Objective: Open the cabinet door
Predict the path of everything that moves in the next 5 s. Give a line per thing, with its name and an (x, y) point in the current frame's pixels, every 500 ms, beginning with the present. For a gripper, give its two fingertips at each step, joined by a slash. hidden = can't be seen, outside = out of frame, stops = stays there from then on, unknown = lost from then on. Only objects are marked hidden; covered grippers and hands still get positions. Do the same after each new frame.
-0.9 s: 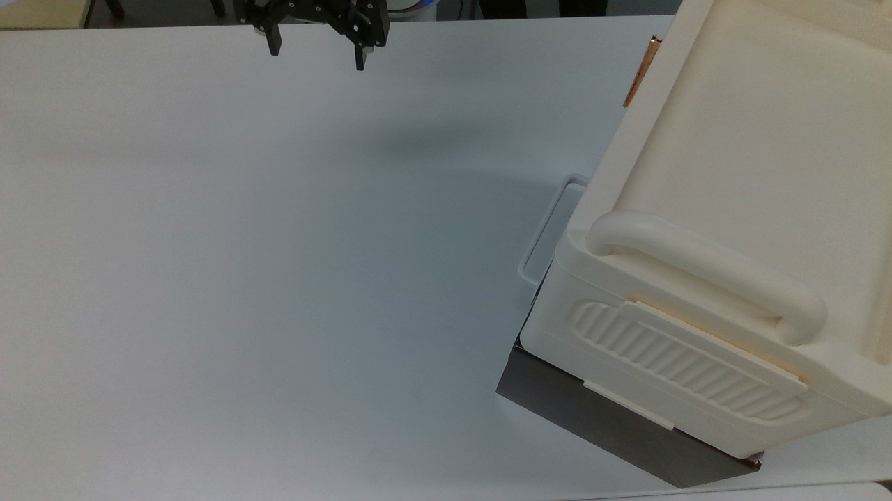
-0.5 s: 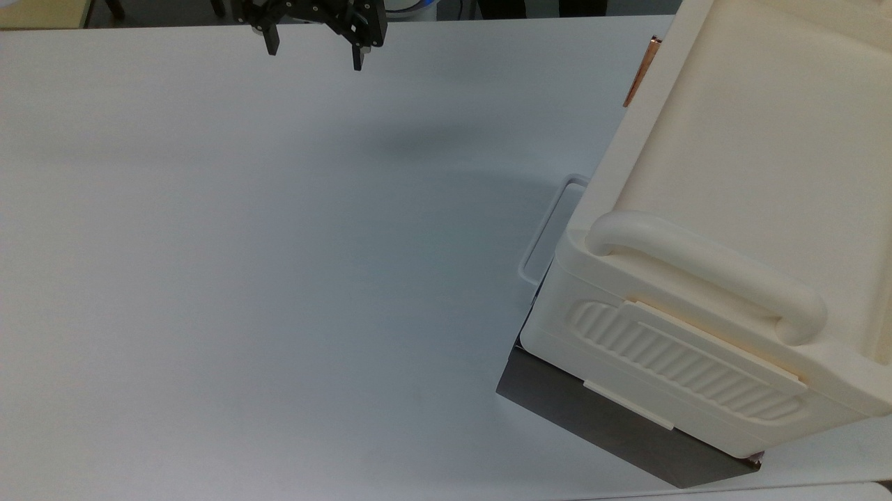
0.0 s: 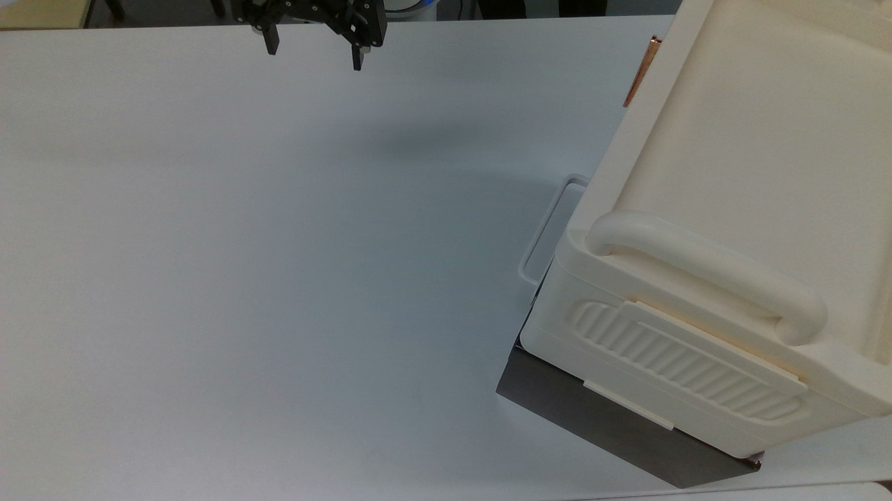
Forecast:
gripper: (280, 52)/(357, 65) (289, 59)/(367, 69) (348, 61)/(429, 51) (477, 45)/(551, 10) (565, 41)/outside (602, 67)/(643, 13) (611, 73)/(647, 18) (627, 84)/(659, 33) (638, 78)/(654, 49) (643, 69)/(648, 60) (629, 64)/(634, 55)

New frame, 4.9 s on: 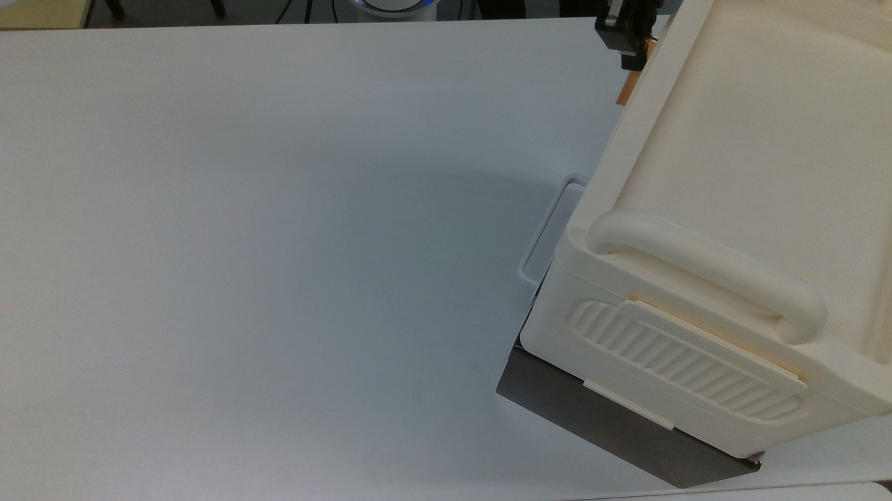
white cabinet door with copper handle: (606, 149) (582, 143) (569, 143) (559, 142) (557, 142) (532, 150) (452, 187) (416, 241) (418, 233) stops
gripper: (635, 66)/(640, 57) (572, 58)/(581, 43) (463, 42)/outside outside outside (570, 49)/(615, 6) (420, 85)/(483, 50) (353, 90)/(425, 73) (314, 67)/(393, 67) (312, 56)/(391, 59) (310, 48)/(389, 52)

